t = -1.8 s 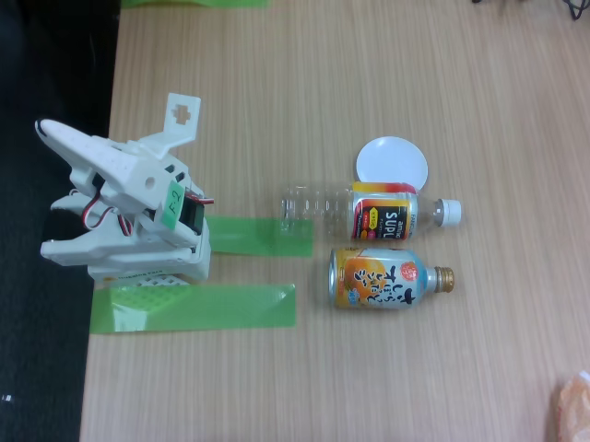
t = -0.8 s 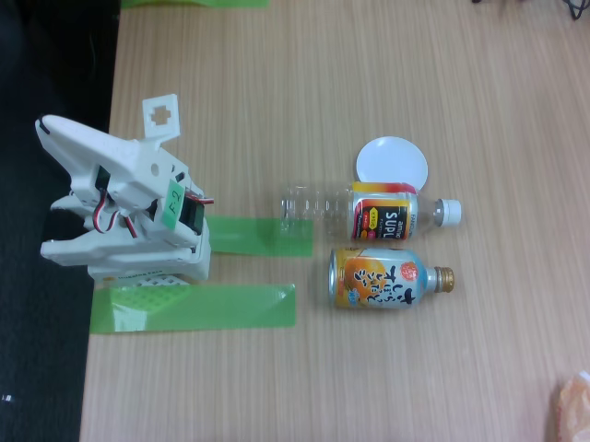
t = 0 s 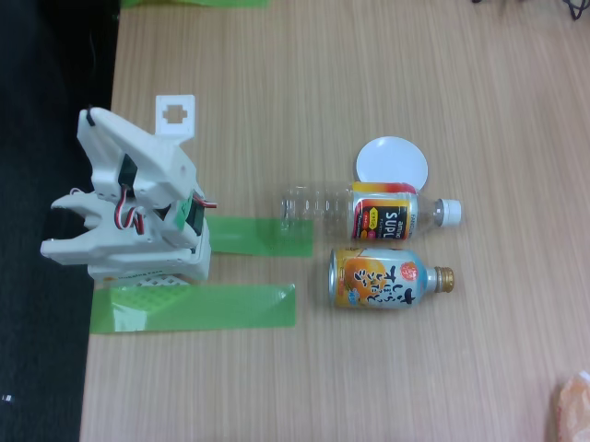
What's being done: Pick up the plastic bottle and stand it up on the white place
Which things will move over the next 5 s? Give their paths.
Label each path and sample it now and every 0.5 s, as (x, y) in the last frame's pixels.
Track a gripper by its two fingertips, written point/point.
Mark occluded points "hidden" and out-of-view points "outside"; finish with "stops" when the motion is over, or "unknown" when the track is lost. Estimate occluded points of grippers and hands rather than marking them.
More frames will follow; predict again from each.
gripper: (88, 111)/(87, 111) (71, 89)/(71, 89) (45, 37)/(45, 37) (76, 24)/(76, 24) outside outside (515, 44)/(515, 44) (508, 17)/(506, 0) (560, 41)/(561, 17) (543, 148)/(553, 115) (482, 182)/(488, 152)

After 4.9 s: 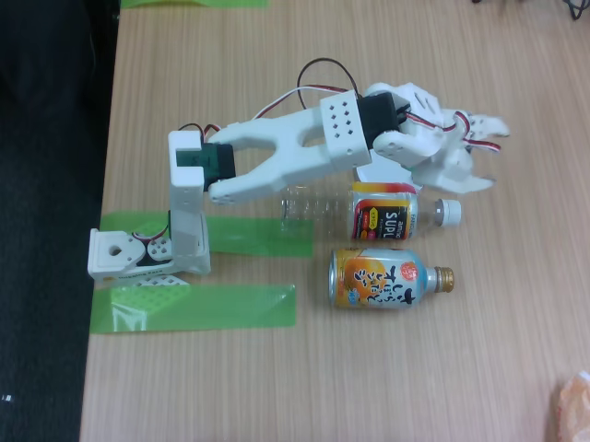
gripper: (496, 177)/(503, 146) (451, 147)/(452, 118) (465, 146)/(465, 118) (487, 210)/(490, 173) (468, 222)/(472, 186) (455, 231)/(460, 197) (454, 232)/(459, 198) (451, 224)/(455, 190) (451, 222)/(454, 188) (451, 222)/(453, 200) (449, 223)/(451, 203)

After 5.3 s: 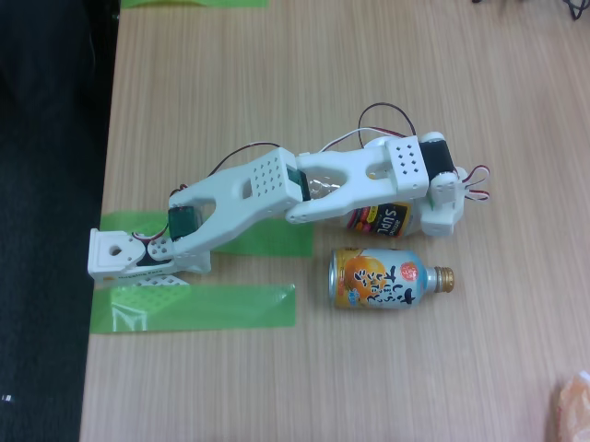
clear plastic bottle with white cap: (370, 203) (369, 197) (371, 186) (380, 167) (369, 103) (381, 106) (383, 126) (409, 72) (412, 40) (416, 51) (430, 81)
gripper: (444, 229)/(446, 214) (461, 220)/(463, 204) (455, 213)/(456, 196) (494, 177)/(494, 158) (475, 82)/(472, 61) (483, 87)/(481, 64) (489, 118)/(489, 94) (520, 33)/(514, 11) outside outside (497, 27)/(486, 6)

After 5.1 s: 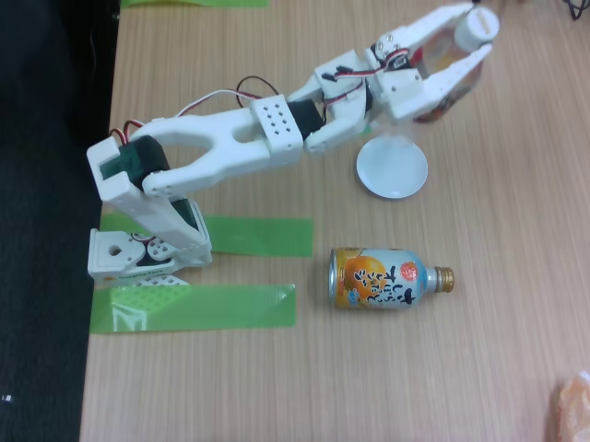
clear plastic bottle with white cap: (432, 87) (422, 92) (408, 111) (405, 108) (406, 97) (418, 91) (418, 96) (417, 101) (416, 105) stops
gripper: (492, 37)/(481, 17) (469, 37)/(457, 17) (452, 56)/(441, 37) (447, 49)/(435, 31) (451, 42)/(439, 25) (459, 36)/(447, 19) (459, 46)/(447, 29) (459, 46)/(447, 30) (456, 55)/(445, 38) stops

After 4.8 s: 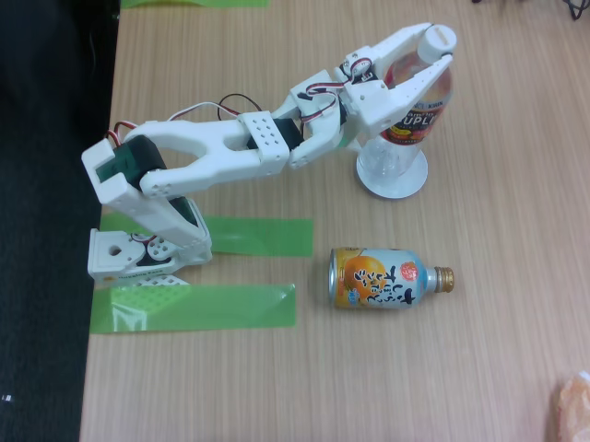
clear plastic bottle with white cap: (410, 106) (414, 104) (409, 110) (409, 111) (409, 111) (407, 113) (403, 118) stops
gripper: (454, 51)/(442, 35) (455, 44)/(443, 27) (449, 57)/(438, 40) (449, 57)/(438, 40) (448, 56)/(437, 39) (447, 58)/(435, 42) (447, 58)/(433, 39) (447, 59)/(433, 38) (446, 59)/(419, 20) (460, 81)/(436, 38) (455, 49)/(427, 3)

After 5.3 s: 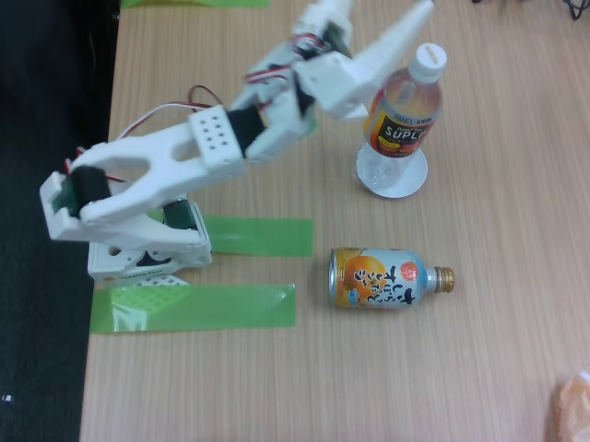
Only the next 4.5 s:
gripper: outside (366, 24)/outside outside (306, 48)/(241, 8) (297, 105)/(235, 65) (113, 87)/(54, 73) (100, 94)/(54, 84) (79, 118)/(79, 118) (41, 126)/(41, 126) (41, 126)/(41, 126)

